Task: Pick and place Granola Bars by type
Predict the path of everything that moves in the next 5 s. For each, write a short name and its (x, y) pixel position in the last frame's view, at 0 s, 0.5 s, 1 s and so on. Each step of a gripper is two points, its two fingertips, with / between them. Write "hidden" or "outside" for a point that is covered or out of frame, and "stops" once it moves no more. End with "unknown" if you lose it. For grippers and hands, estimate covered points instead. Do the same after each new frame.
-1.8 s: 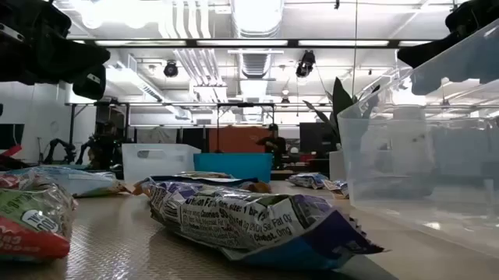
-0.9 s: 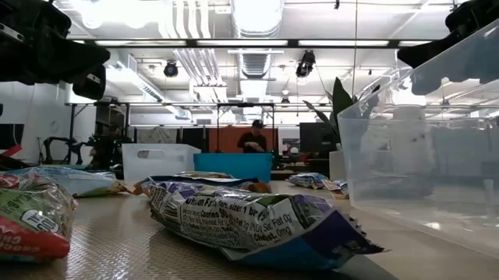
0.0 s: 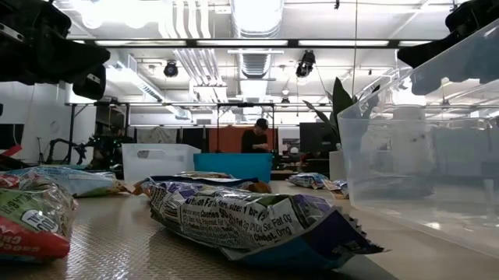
robot's right gripper: (397, 55)/(397, 55) (397, 54)/(397, 54) (397, 54)/(397, 54) (397, 54)/(397, 54) (402, 32)/(402, 32) outside outside outside (321, 2)/(326, 5) (343, 46)/(361, 47) (344, 72)/(365, 70)

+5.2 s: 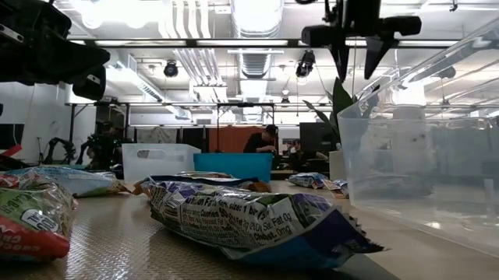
red and green wrapped granola bar: (386, 185) (386, 185) (386, 185) (386, 185) (386, 185) (386, 185) (359, 144) (338, 95) (375, 50) (401, 41) (400, 76)
robot's right gripper: (345, 81)/(366, 79) (375, 108)/(399, 102) (374, 137)/(399, 132) (369, 159)/(394, 156) (367, 178)/(391, 174) (371, 181)/(381, 179) (366, 158)/(367, 158) (340, 94)/(340, 94) (380, 53)/(380, 53) (395, 39)/(395, 39) (395, 80)/(395, 80)

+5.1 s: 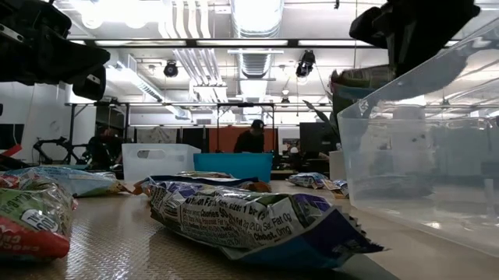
red and green wrapped granola bar: (399, 83) (422, 106) (436, 147) (442, 172) (443, 180) stops
robot's right gripper: (398, 85)/(398, 85) (430, 113)/(430, 113) (427, 153)/(426, 153) (435, 173)/(434, 173) (451, 174)/(428, 170) (429, 100)/(399, 104) (405, 10)/(380, 26) outside outside outside outside

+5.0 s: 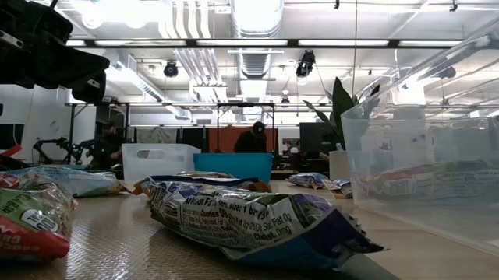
robot's left gripper: (106, 76)/(105, 76) (106, 73)/(106, 72) (110, 78)/(110, 78) (111, 53)/(110, 53) (121, 37)/(121, 32) (117, 58)/(122, 50) (105, 82)/(113, 79) (92, 103)/(102, 103) (74, 136)/(92, 138) (78, 150)/(97, 152) (75, 167)/(93, 168)

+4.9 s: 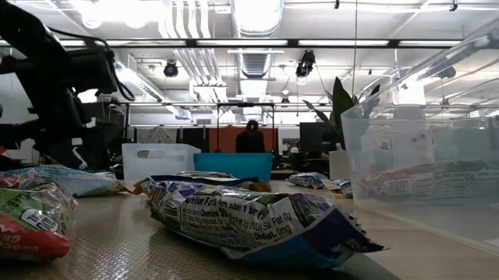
foil wrapped granola bar: (92, 180) (92, 180) (92, 180) (92, 180) (96, 168) (111, 127) (143, 69) (173, 20) hidden hidden hidden
robot's left gripper: (78, 164)/(96, 166) (77, 173)/(95, 174) (76, 181)/(91, 182) (82, 181)/(87, 181) (84, 169)/(85, 169) (105, 120)/(106, 120) (137, 67)/(138, 67) (168, 23)/(168, 22) outside outside outside

